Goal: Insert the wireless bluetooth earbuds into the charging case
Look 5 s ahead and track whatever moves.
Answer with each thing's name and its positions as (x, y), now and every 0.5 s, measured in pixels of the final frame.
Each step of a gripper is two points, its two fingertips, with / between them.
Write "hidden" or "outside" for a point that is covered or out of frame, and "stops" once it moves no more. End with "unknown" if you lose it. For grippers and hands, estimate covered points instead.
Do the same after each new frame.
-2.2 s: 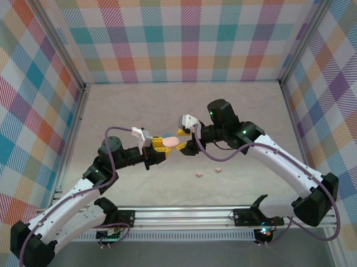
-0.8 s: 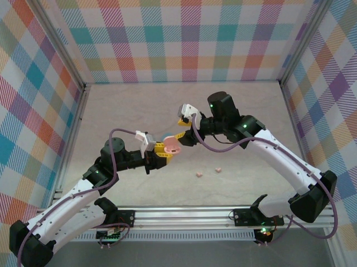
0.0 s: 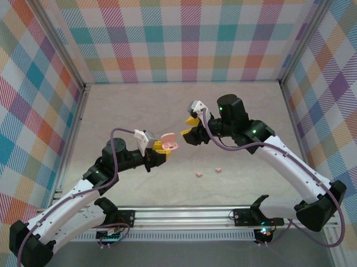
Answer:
pink charging case: (169, 142) (168, 144) (168, 144) (167, 145) (167, 146) (166, 146) (165, 147) (167, 147) (169, 146) (171, 147) (174, 148)
pink earbud: (218, 170) (218, 170) (218, 170) (218, 170) (218, 170) hidden hidden hidden hidden (199, 141) (187, 144)
robot's right gripper: (182, 133)/(187, 123) (208, 139)/(216, 140) (216, 167)/(220, 170) (217, 168)/(220, 170) (217, 169)/(220, 172) (217, 167)/(219, 169) (214, 163)/(217, 164) (213, 155)/(216, 156) (213, 144)/(215, 144) (199, 141)/(201, 140) (188, 148)/(190, 146)

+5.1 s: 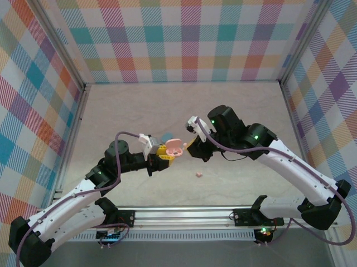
pink earbud: (185, 145) (183, 148) (182, 151) (182, 152) (180, 157) (179, 156) (178, 156) (177, 154) (176, 152) stops
robot's right gripper: (187, 150)/(188, 148) (184, 153)/(185, 151) (185, 154)/(186, 152) (185, 156)/(186, 153) (184, 159)/(185, 156) (183, 159)/(184, 154) (182, 158)/(185, 152) (184, 145)/(187, 141) (175, 148)/(176, 146) (176, 151)/(178, 149) (182, 145)/(184, 142)

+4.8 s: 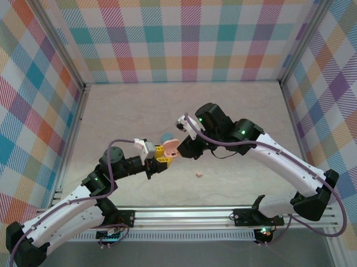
pink charging case: (171, 149) (171, 146) (172, 142) (174, 141) (176, 142) (177, 143) (175, 141) stops
pink earbud: (176, 151) (175, 148) (175, 144) hidden hidden hidden hidden (177, 142) (178, 142) hidden hidden
robot's left gripper: (169, 152)/(172, 158) (168, 150)/(170, 157) (171, 143)/(174, 150) stops
robot's right gripper: (178, 150)/(180, 148) (188, 136)/(190, 134) (176, 142)/(178, 140) (176, 143)/(179, 139) (182, 133)/(186, 130) (183, 145)/(189, 139) (180, 150)/(186, 142) (179, 135)/(187, 128) (180, 134)/(186, 129) (178, 144)/(183, 140) (177, 143)/(181, 139)

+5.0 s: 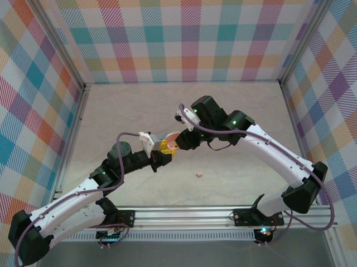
robot's right gripper: (177, 143)/(181, 139) (178, 142)/(181, 139) (178, 140)/(180, 138) (175, 146)/(179, 142) (180, 141)/(186, 136) (188, 140)/(193, 137) (198, 149)/(203, 148) (194, 143)/(199, 141) (181, 145)/(187, 141) (177, 145)/(183, 141) (177, 147)/(182, 143)

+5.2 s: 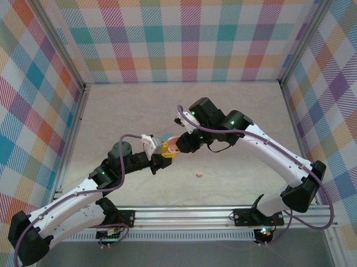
robot's right gripper: (178, 146)/(182, 143) (178, 145)/(182, 142) (178, 145)/(182, 142) (177, 147)/(181, 144) (178, 146)/(180, 144) (178, 143)/(180, 142) (178, 140)/(180, 139) (173, 141)/(176, 140) (173, 142)/(175, 142) (171, 145)/(174, 144) (170, 145)/(176, 144)

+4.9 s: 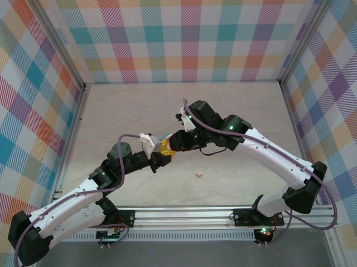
pink charging case: (174, 143) (171, 143) (168, 144) (167, 149) (167, 150) (167, 151) (167, 151) (166, 151) (165, 151) (163, 151) (162, 152)
pink earbud: hidden hidden (173, 147) (172, 151) (172, 153) (172, 154) (172, 154) (171, 154) (170, 154) (168, 154) (167, 155)
pink earbud: (199, 175) (199, 175) (199, 175) (199, 175) (199, 175) hidden hidden hidden hidden (193, 169) (195, 171)
robot's left gripper: (171, 146)/(175, 151) (170, 144)/(174, 150) (166, 147)/(170, 153) (164, 152)/(167, 159) (164, 153)/(167, 159) (165, 154)/(168, 161) (165, 154)/(168, 160) (164, 154)/(167, 160) (163, 155)/(166, 161) (160, 155)/(164, 161) (159, 155)/(163, 161)
robot's right gripper: (170, 146)/(176, 145) (178, 138)/(184, 137) (199, 140)/(206, 140) (200, 161)/(207, 162) (198, 172)/(204, 172) (196, 177)/(199, 177) (196, 184)/(202, 185) (196, 184)/(204, 185) (194, 179)/(203, 181) (185, 166)/(193, 166) (187, 166)/(195, 166)

